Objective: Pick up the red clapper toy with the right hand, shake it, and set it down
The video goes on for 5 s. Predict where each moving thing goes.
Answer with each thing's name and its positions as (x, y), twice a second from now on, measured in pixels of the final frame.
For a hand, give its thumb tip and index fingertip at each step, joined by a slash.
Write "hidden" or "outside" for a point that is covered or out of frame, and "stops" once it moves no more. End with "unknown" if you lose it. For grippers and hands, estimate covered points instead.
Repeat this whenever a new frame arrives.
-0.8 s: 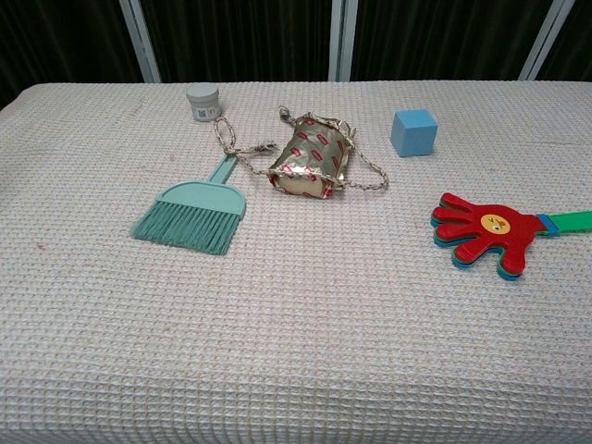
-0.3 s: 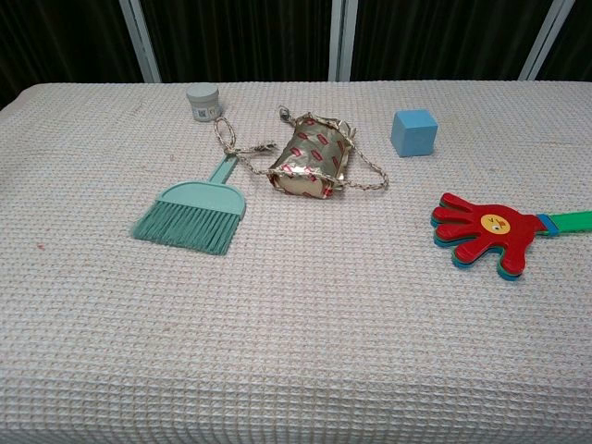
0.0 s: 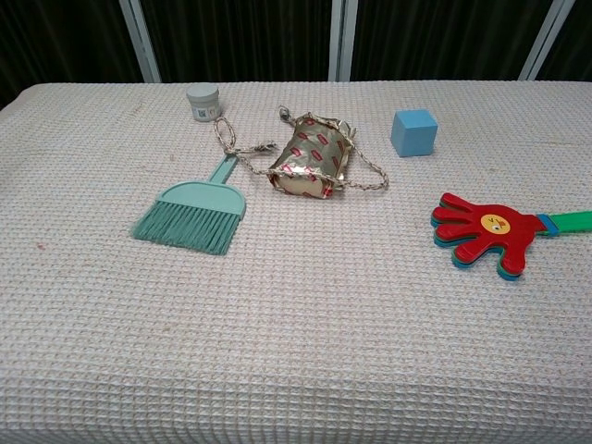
red hand-shaped clapper toy: (511, 229) (511, 229) (511, 229) (511, 229) (508, 217) (508, 194) (508, 169) (506, 151) (511, 98) (502, 114) (500, 98)
right robot hand: outside (576, 237)/(534, 177) (541, 243)/(514, 208) (539, 241)/(521, 214) (533, 226)/(517, 200) (531, 205)/(517, 179) (531, 182)/(523, 157) (530, 167)/(529, 144) (532, 132)/(535, 105) (528, 134)/(527, 107) (526, 120)/(525, 92)

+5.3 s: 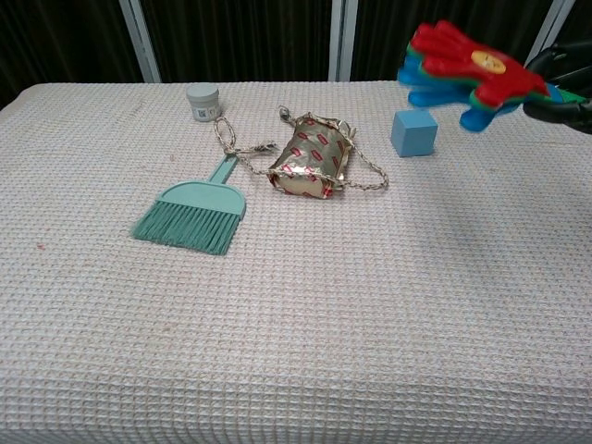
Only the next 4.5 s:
red hand-shaped clapper toy: (500, 79) (586, 7) (503, 118) (510, 114) hidden (525, 95) (521, 118) (511, 156) (499, 194) (497, 226)
right robot hand: (524, 107)/(525, 77) (567, 98)/(568, 72) (531, 137)/(526, 108) (541, 125)/(537, 99) outside (554, 118)/(553, 90) (550, 135)/(547, 108) (541, 164)/(535, 140) (531, 196)/(522, 158) (549, 204)/(530, 102)

